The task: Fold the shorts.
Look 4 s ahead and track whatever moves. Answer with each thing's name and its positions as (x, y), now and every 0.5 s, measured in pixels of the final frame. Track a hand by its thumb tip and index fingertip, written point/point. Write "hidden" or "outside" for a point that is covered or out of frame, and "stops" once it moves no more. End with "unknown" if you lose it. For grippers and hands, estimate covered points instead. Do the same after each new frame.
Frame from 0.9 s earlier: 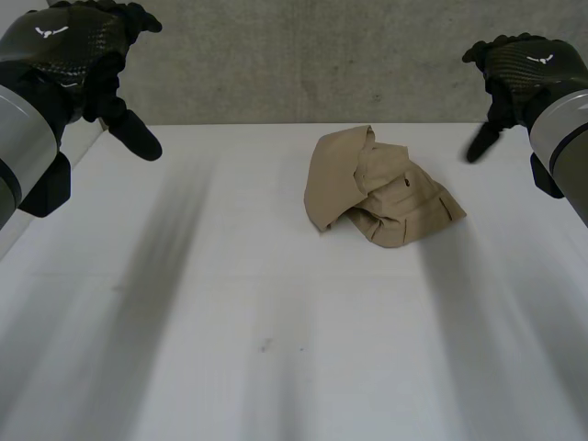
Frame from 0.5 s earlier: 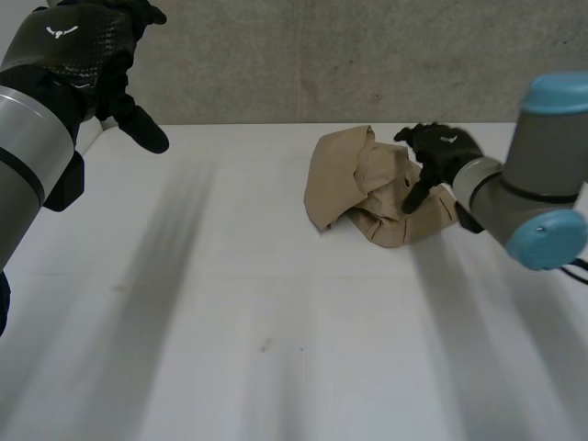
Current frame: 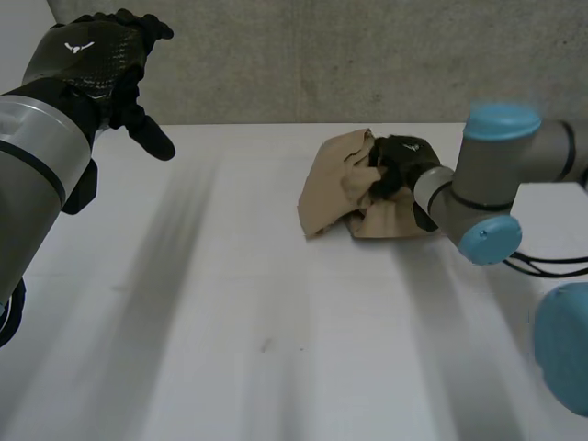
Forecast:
tan shorts: (369, 190) (306, 281) (314, 287) (311, 269) (306, 210) (315, 93) (301, 232) stops
left black-gloved robot hand: (168, 154)/(171, 34) (175, 170)/(180, 51) (259, 235)/(268, 130) (270, 229)/(274, 162) (230, 152)/(228, 132) (190, 49)/(203, 30) (190, 277)/(220, 214) (254, 291)/(256, 219) (229, 256)/(223, 220)
right black-gloved robot hand: (375, 192)/(373, 163) (261, 342)/(250, 310) (376, 287)/(361, 220) (407, 233)/(397, 175) (387, 192)/(384, 163) outside (391, 262)/(375, 233) (390, 266)/(373, 242) (388, 274)/(372, 250)

